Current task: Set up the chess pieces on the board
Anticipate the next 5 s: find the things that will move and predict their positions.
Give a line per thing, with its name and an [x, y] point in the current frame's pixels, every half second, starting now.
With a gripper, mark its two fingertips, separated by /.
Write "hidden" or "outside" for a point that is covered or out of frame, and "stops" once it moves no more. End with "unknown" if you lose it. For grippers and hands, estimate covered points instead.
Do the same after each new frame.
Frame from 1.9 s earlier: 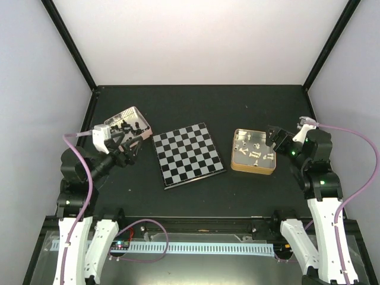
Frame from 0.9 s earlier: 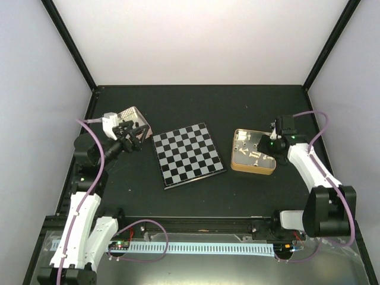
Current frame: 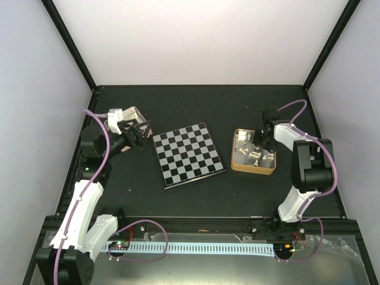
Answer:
white chess piece: [256, 145] hidden hidden hidden hidden hidden [216, 160] stops
left gripper: [136, 121]/[151, 122] [135, 120]/[150, 121] [128, 120]/[146, 121] [124, 120]/[143, 121] [125, 120]/[144, 121] [126, 120]/[145, 121] [126, 121]/[146, 121] [126, 121]/[146, 121] [126, 121]/[146, 121] [126, 121]/[146, 121] [141, 122]/[152, 127]
right gripper: [255, 143]/[260, 148] [252, 141]/[256, 144] [229, 152]/[232, 154] [213, 158]/[216, 161] [218, 154]/[223, 158] [229, 147]/[234, 152] [239, 141]/[244, 147] [240, 141]/[246, 146] [241, 140]/[246, 143] stops

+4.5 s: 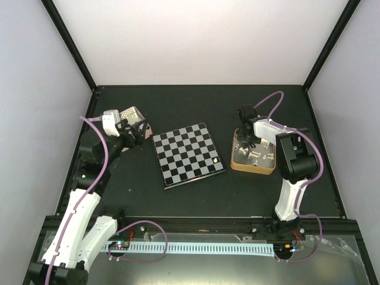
left gripper: [126, 121]/[146, 121] [142, 122]/[152, 127] [157, 124]/[159, 134] [179, 131]/[177, 140] [197, 137]/[196, 143] [202, 136]/[201, 144] [202, 137]/[201, 141] [203, 134]/[202, 138] stops
right gripper: [242, 140]/[245, 142] [241, 139]/[243, 142] [240, 139]/[241, 142] [224, 138]/[225, 142] [206, 139]/[206, 142] [201, 140]/[201, 143] [201, 139]/[201, 142] [202, 137]/[202, 140] stops

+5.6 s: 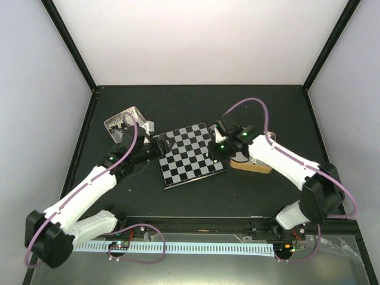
left gripper: [174, 138]/[171, 148] [156, 136]/[156, 148] [155, 136]/[155, 149] [156, 137]/[156, 149] [157, 137]/[157, 149] [161, 138]/[161, 150] [168, 138]/[166, 150] [170, 139]/[168, 150] stops
right gripper: [208, 153]/[208, 157] [206, 158]/[209, 161] [205, 160]/[209, 162] [205, 161]/[210, 162] [204, 158]/[211, 159] [208, 143]/[213, 149] [234, 141]/[240, 146] [235, 138]/[241, 142] [234, 134]/[239, 138] [234, 135]/[240, 139] [234, 140]/[239, 143]

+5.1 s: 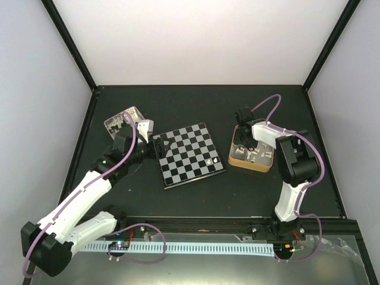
white chess piece: hidden hidden [220, 130] [198, 144] [197, 146] [197, 146] [197, 139] [196, 131] [196, 130] [196, 131] [196, 138]
left gripper: [172, 140]/[169, 150] [178, 138]/[177, 147] [188, 137]/[189, 142] [197, 139]/[197, 143] [198, 142]/[197, 145] [198, 142]/[198, 146] [198, 134]/[197, 139] [197, 126]/[195, 131] [197, 125]/[195, 130] [196, 125]/[195, 132] [190, 129]/[188, 139]
right gripper: [235, 141]/[239, 144] [229, 136]/[231, 139] [222, 129]/[222, 133] [198, 143]/[198, 147] [198, 145]/[198, 148] [198, 145]/[198, 148] [198, 138]/[197, 141] [197, 130]/[197, 133] [197, 129]/[196, 132] [197, 130]/[196, 133] [198, 137]/[198, 140]

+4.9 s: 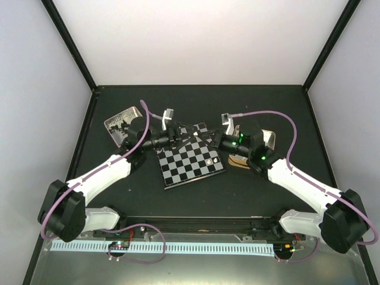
white chess piece: [195, 134] [198, 154] hidden hidden hidden [203, 164] stops
left gripper: [195, 127]/[193, 138] [168, 135]/[167, 142] [168, 137]/[167, 144] [168, 137]/[167, 144] [168, 137]/[167, 144] [168, 137]/[167, 144] [168, 138]/[167, 144] [168, 138]/[167, 144] [168, 138]/[167, 144] [169, 139]/[169, 144] [181, 140]/[179, 145]
right gripper: [198, 133]/[197, 136] [199, 152]/[200, 156] [198, 161]/[201, 164] [199, 163]/[203, 164] [196, 160]/[202, 162] [201, 155]/[208, 157] [225, 144]/[231, 148] [232, 139]/[237, 143] [231, 138]/[236, 141] [232, 136]/[235, 139] [228, 127]/[228, 131]

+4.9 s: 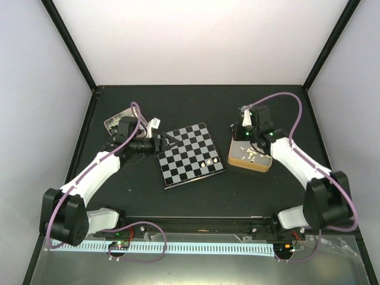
white chess piece: [232, 126] [203, 140] [194, 150] [193, 154] [195, 158] [199, 163] hidden hidden hidden hidden [211, 167]
left gripper: [179, 140]/[177, 145] [194, 142]/[192, 147] [196, 146]/[194, 151] [197, 148]/[194, 153] [198, 153]/[195, 158] [203, 160]/[200, 165] [210, 166]/[207, 169] [214, 168]/[211, 171] [214, 168]/[210, 170] [214, 166]/[208, 170] [211, 157]/[203, 165]
right gripper: [232, 125]/[232, 129] [204, 140]/[204, 143] [194, 149]/[194, 153] [192, 153]/[194, 158] [204, 151]/[208, 160] [225, 149]/[228, 162] [240, 155]/[242, 167] [249, 157]/[249, 169] [249, 157]/[249, 170] [249, 155]/[249, 168] [248, 144]/[245, 156]

